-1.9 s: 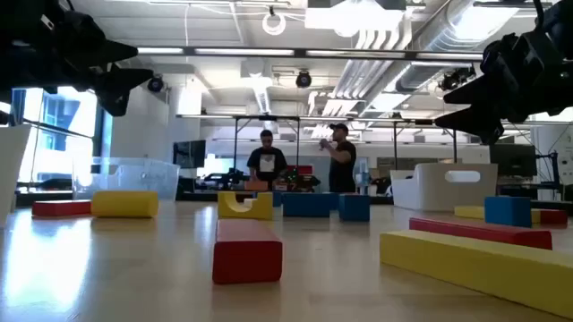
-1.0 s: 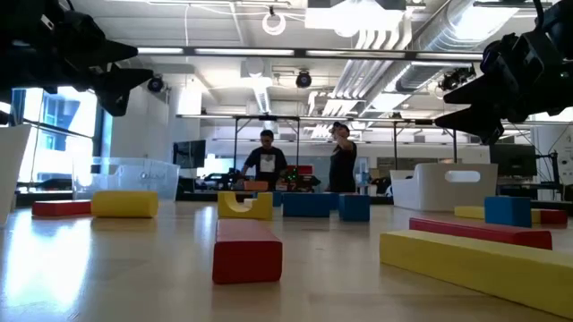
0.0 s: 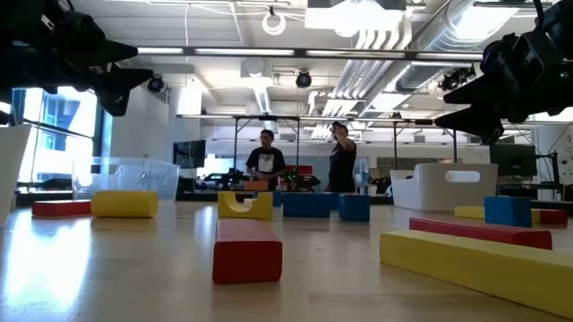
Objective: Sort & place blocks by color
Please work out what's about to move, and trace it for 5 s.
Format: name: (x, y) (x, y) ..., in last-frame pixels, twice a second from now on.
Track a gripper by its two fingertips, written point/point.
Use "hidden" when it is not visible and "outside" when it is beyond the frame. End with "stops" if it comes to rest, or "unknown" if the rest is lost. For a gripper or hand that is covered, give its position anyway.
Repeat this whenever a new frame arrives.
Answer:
robot's right gripper: (442, 104)/(434, 125) (442, 104)/(434, 125) (442, 104)/(434, 125) (442, 104)/(434, 125) (439, 100)/(435, 128) (431, 55)/(427, 88) (438, 3)/(430, 40) (432, 36)/(444, 67) (449, 108)/(477, 130) (467, 150)/(500, 163) (488, 199)/(524, 201)

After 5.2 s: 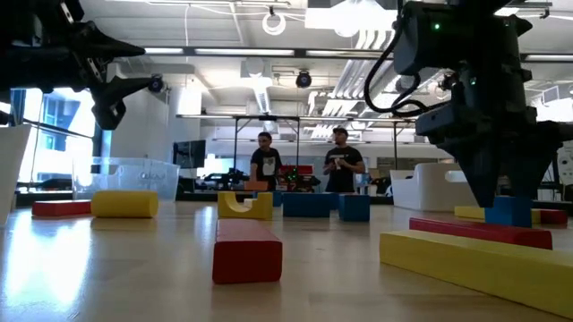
blue cube: (508, 211) (509, 211) (443, 170) (435, 158) (444, 155) (449, 153) hidden hidden hidden hidden hidden
robot's left gripper: (154, 80)/(146, 54) (156, 83)/(150, 56) (153, 53)/(145, 25) (156, 73)/(153, 47) (138, 106)/(143, 87) (103, 131)/(116, 116) (83, 138)/(102, 125) (71, 155)/(91, 147) (73, 172)/(96, 167) (76, 192)/(101, 191) (67, 212)/(92, 215)
robot's right gripper: (488, 210)/(523, 210) (498, 217)/(512, 216) (429, 178)/(442, 180) (399, 125)/(409, 124) (426, 133)/(436, 129) (436, 166)/(445, 163) (430, 175)/(441, 173) (423, 176)/(439, 173) stops

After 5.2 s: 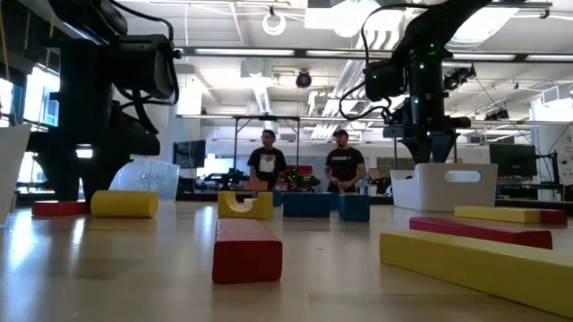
flat red block: (70, 207) (98, 181) (149, 133) (141, 130) (130, 130) (122, 139) (124, 157) (129, 167) hidden hidden hidden
robot's left gripper: (68, 215)/(87, 218) (95, 196)/(103, 196) (157, 133)/(164, 130) (156, 123)/(162, 122) (128, 132)/(134, 133) (123, 137)/(131, 138) (131, 156)/(138, 158) (129, 172)/(137, 174) (130, 173)/(142, 174) (148, 130)/(160, 128) (157, 96)/(168, 87)
robot's right gripper: (424, 176)/(437, 172) (422, 169)/(437, 167) (393, 127)/(410, 133) (336, 69)/(348, 85) (306, 51)/(316, 71) (271, 51)/(279, 70) (257, 97)/(264, 112) (255, 126)/(261, 138) (256, 130)/(264, 142) (246, 115)/(255, 129) (244, 107)/(254, 121)

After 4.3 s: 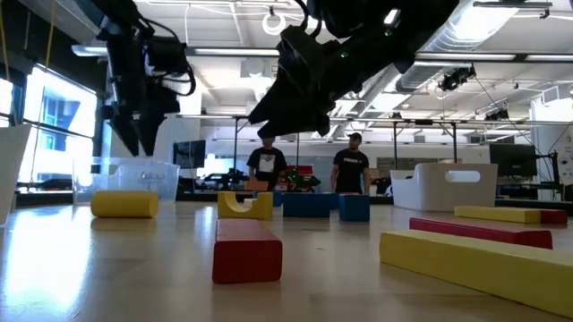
yellow arch block: (245, 206) (245, 206) (245, 206) (245, 206) (245, 206) (246, 205) (249, 204) (237, 176) (209, 113) (205, 77) (196, 47)
blue rectangular block: (306, 205) (306, 205) (306, 205) (306, 205) (308, 205) (311, 205) (315, 205) stops
robot's left gripper: (138, 151)/(151, 152) (157, 104)/(169, 96) (157, 95)/(169, 85) (157, 95)/(169, 85) (157, 95)/(169, 85) (157, 95)/(169, 85) (157, 95)/(169, 85) (160, 91)/(173, 78) (165, 83)/(171, 68) (165, 66)/(157, 47) (175, 52)/(167, 30)
robot's right gripper: (250, 121)/(258, 134) (243, 101)/(252, 116) (244, 154)/(254, 163) (251, 194)/(261, 197) (255, 206)/(263, 207) (264, 213)/(271, 213) (266, 213)/(271, 214) (244, 168)/(249, 171) (219, 106)/(223, 110) (222, 77)/(225, 84) (212, 45)/(214, 54)

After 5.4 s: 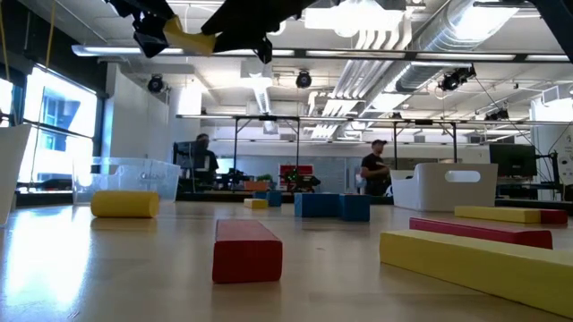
yellow arch block: (190, 37) (182, 41) (174, 44) (150, 44) (62, 27) (9, 16) hidden hidden hidden hidden hidden
robot's left gripper: (183, 43)/(175, 20) (187, 46)/(181, 27) (185, 40)/(181, 29) (149, 51)/(145, 38) (58, 23)/(49, 0) outside outside outside outside outside outside
robot's right gripper: (205, 33)/(208, 43) (200, 26)/(203, 37) (200, 26)/(204, 40) (205, 41)/(214, 57) (224, 65)/(233, 79) (236, 78)/(245, 90) (255, 93)/(262, 103) (269, 101)/(275, 111) (272, 104)/(279, 113) (273, 103)/(279, 113) (298, 105)/(293, 114)

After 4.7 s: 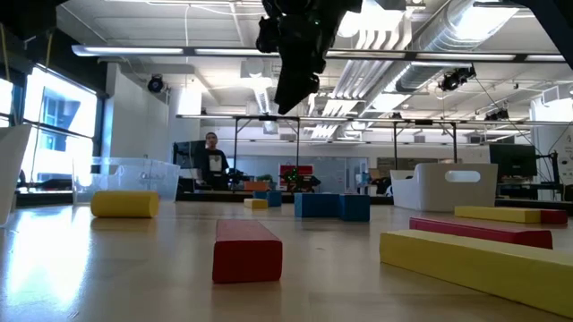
blue rectangular block: (318, 206) (318, 206) (318, 206) (318, 206) (318, 205) (314, 198) (296, 167) (293, 138) (350, 119) (390, 146) (409, 153)
robot's left gripper: outside (58, 65)/(52, 34) (167, 80)/(181, 63) (182, 78)/(195, 62) (183, 77)/(194, 63) (186, 84)/(195, 74) (185, 85)/(189, 79) (183, 86)/(183, 83) (186, 84)/(187, 80) (189, 83)/(196, 74) (193, 97)/(200, 86)
robot's right gripper: (278, 103)/(281, 113) (305, 114)/(297, 122) (324, 155)/(310, 158) (320, 192)/(310, 189) (321, 205)/(315, 203) (317, 204)/(317, 204) (290, 177)/(295, 178) (283, 133)/(290, 133) (347, 122)/(353, 119) (392, 149)/(395, 144) (410, 154)/(413, 150)

